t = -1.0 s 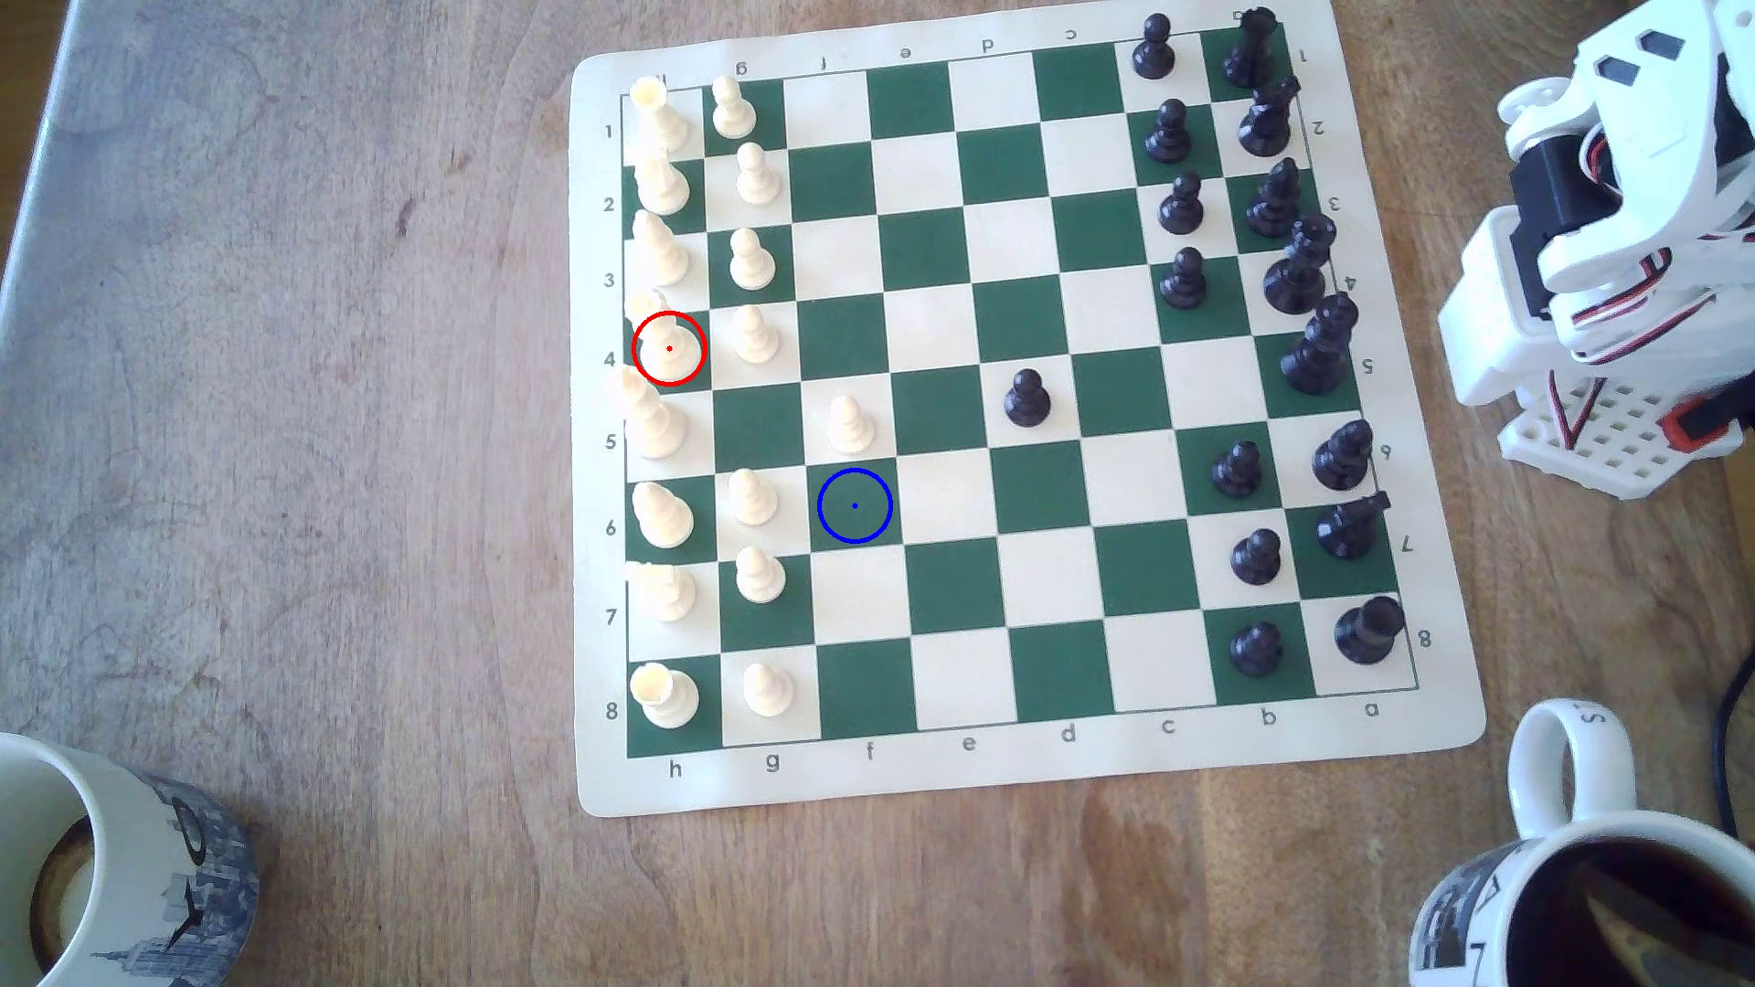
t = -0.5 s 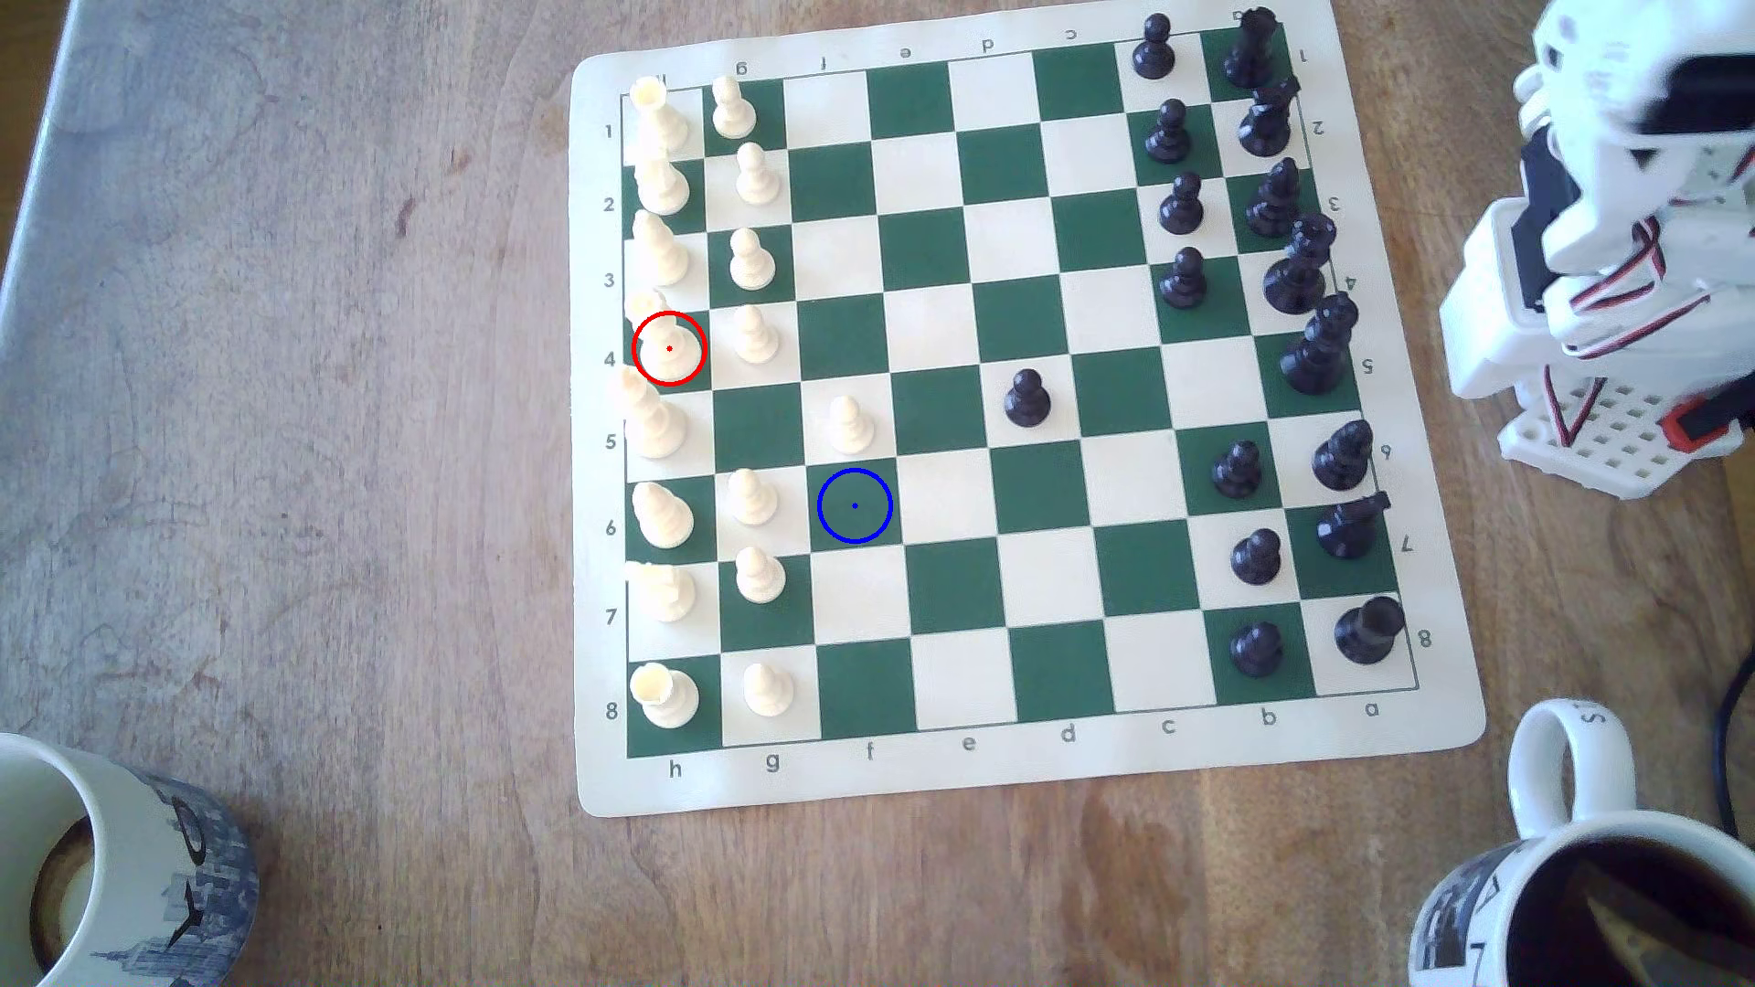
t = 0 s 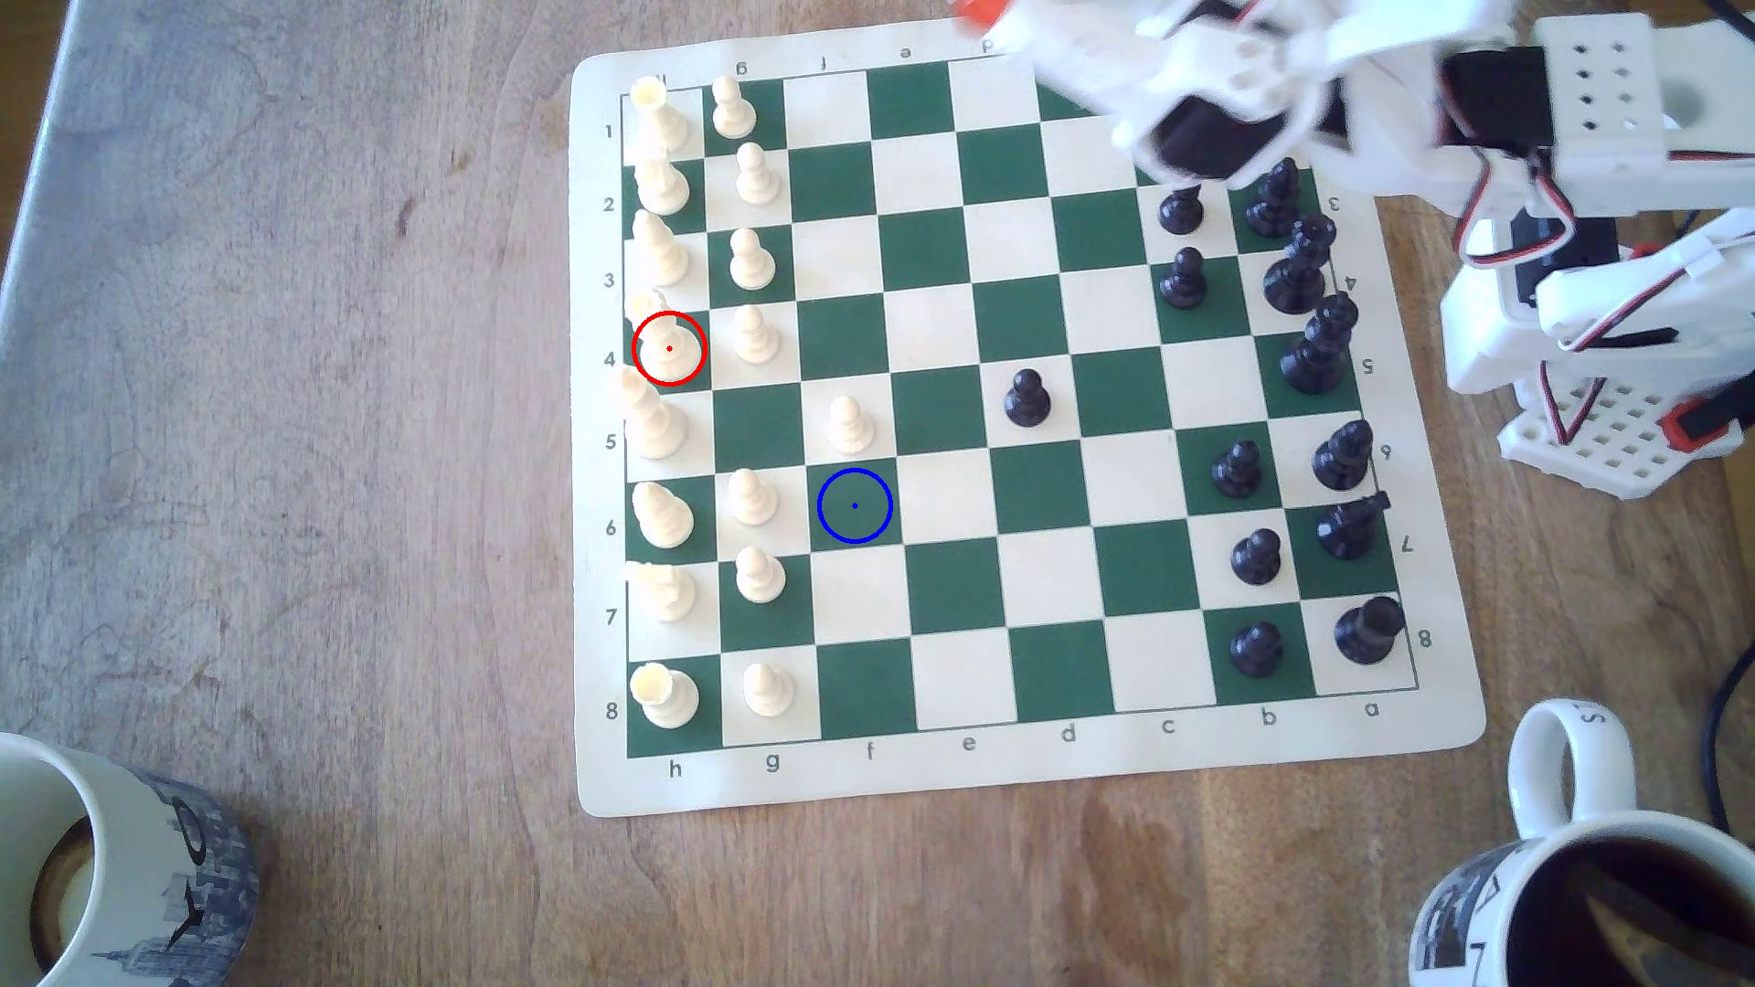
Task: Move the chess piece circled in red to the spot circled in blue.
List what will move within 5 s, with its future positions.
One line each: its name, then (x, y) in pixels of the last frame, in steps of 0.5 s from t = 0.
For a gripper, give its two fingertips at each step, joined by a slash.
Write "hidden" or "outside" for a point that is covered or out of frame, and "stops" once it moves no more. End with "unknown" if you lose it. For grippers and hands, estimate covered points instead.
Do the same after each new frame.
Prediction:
white chess king: (661, 334) (661, 334) (661, 334) (661, 334) (661, 335) (661, 337) (645, 319) (620, 288) (729, 322) (834, 405) (842, 485)
gripper: outside (726, 123)/(726, 123) (660, 234)/(660, 235) (638, 274)/(637, 279) (632, 291)/(627, 320) (659, 310)/(654, 340) (643, 305)/(640, 324) (603, 258)/(600, 275) (717, 269)/(716, 288) (823, 397)/(825, 415) (813, 462)/(816, 480)

